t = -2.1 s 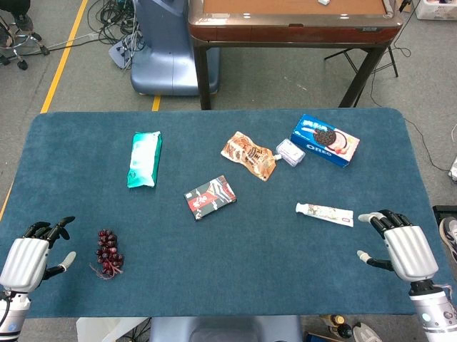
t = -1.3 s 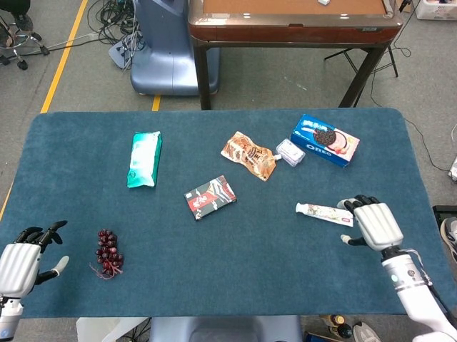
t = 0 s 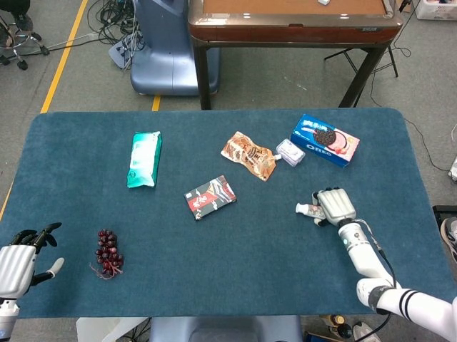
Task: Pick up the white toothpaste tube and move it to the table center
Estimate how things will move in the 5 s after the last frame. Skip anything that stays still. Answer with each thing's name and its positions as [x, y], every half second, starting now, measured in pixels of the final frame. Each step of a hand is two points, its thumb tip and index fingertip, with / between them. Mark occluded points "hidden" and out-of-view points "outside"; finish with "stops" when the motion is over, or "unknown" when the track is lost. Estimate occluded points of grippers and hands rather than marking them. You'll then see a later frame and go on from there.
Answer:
white toothpaste tube: [325, 214] [304, 214] [286, 215] [286, 215] [286, 217] [271, 219] [245, 226] [233, 226] [227, 226] [221, 227] [223, 227]
left robot hand: [63, 259]/[61, 224] [63, 259]/[61, 224] [56, 261]/[54, 227] [56, 261]/[54, 227] [58, 261]/[56, 226] [78, 254]/[85, 219] [115, 256]/[138, 221] [143, 262]/[177, 234] [159, 265]/[195, 241] [164, 262]/[200, 240] [162, 259]/[198, 236]
right robot hand: [316, 221]/[315, 202] [296, 219]/[293, 202] [281, 229]/[273, 203] [280, 224]/[274, 204] [279, 221]/[276, 206] [266, 224]/[258, 209] [244, 234]/[230, 221] [233, 235]/[216, 223] [224, 236]/[207, 225] [216, 237]/[202, 227] [218, 236]/[204, 225]

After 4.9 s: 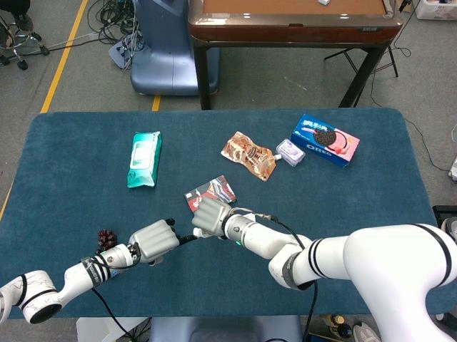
white toothpaste tube: [223, 227] [224, 227] [224, 227] [223, 226] [221, 225] [220, 224] [218, 223] [216, 222] [220, 223] [234, 225] [249, 225]
left robot hand: [162, 259]/[198, 237] [161, 259]/[198, 236] [162, 259]/[199, 236] [161, 259]/[199, 236] [162, 260]/[199, 236] [163, 259]/[199, 236] [162, 260]/[196, 238] [162, 259]/[195, 239] [160, 257]/[192, 237] [152, 252]/[186, 227] [140, 245]/[172, 216]
right robot hand: [218, 236]/[204, 225] [218, 237]/[205, 226] [218, 237]/[205, 226] [217, 236]/[203, 225] [215, 236]/[202, 223] [214, 235]/[200, 222] [212, 234]/[198, 221] [209, 234]/[196, 222] [212, 233]/[199, 220] [227, 230]/[215, 218] [247, 234]/[232, 216]

